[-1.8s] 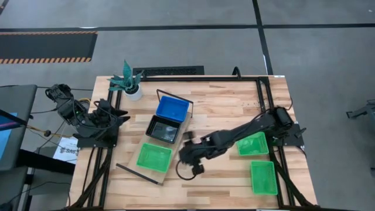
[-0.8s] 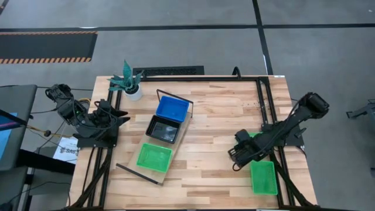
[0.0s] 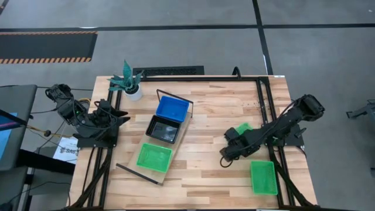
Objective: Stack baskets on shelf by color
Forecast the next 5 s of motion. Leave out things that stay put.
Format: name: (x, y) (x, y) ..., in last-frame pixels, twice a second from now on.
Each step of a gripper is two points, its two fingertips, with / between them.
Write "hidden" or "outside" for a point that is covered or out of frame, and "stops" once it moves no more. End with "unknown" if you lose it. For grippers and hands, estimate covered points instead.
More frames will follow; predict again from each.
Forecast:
green plastic basket: (242, 138) (203, 133) (171, 147) (156, 158) (156, 156) stops
robot's right gripper: (232, 145)/(232, 144) (207, 147)/(207, 147) (181, 161)/(181, 161) (170, 167)/(170, 167) (172, 164)/(171, 164) (172, 161)/(171, 161) (173, 160)/(171, 159) (174, 159)/(169, 157) (178, 163)/(173, 157) (179, 171)/(175, 168) (175, 171)/(172, 168)

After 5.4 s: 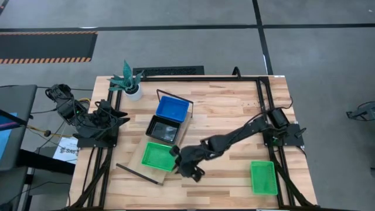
green plastic basket: (264, 178) (264, 178) (264, 178) (264, 178) (264, 177) (264, 176) (242, 162) (215, 145) (182, 138) (162, 144) (159, 150)
robot's right gripper: (175, 174)/(171, 170) (174, 174)/(171, 170) (178, 174)/(175, 170) (235, 176)/(236, 171) (261, 197)/(267, 188) (260, 196)/(266, 188) (256, 190)/(256, 189) (220, 166)/(220, 166) (184, 147)/(184, 147) (172, 157)/(172, 157) (169, 162)/(169, 162)

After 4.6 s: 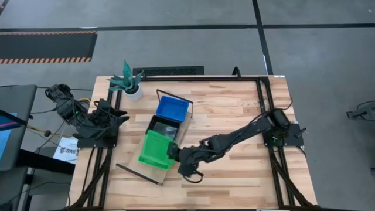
robot's right gripper: (170, 159)/(170, 159) (170, 161)/(169, 161) (170, 160)/(169, 160) (171, 160)/(169, 159) (171, 160)/(168, 159) (171, 160)/(166, 158) (171, 159)/(165, 154) (179, 165)/(174, 159) (175, 167)/(172, 163) (172, 167)/(169, 163) (167, 165)/(164, 160)

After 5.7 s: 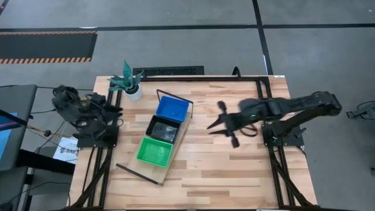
robot's left gripper: (123, 110)/(124, 115) (124, 122)/(121, 127) (135, 139)/(131, 146) (135, 149)/(130, 156) (133, 154)/(128, 160) (133, 157)/(127, 162) (128, 164)/(122, 169) stops
robot's right gripper: (208, 136)/(206, 131) (225, 128)/(224, 122) (230, 127)/(229, 122) (229, 129)/(228, 124) (228, 130)/(227, 125) (237, 126)/(236, 121) (234, 115)/(235, 111) stops

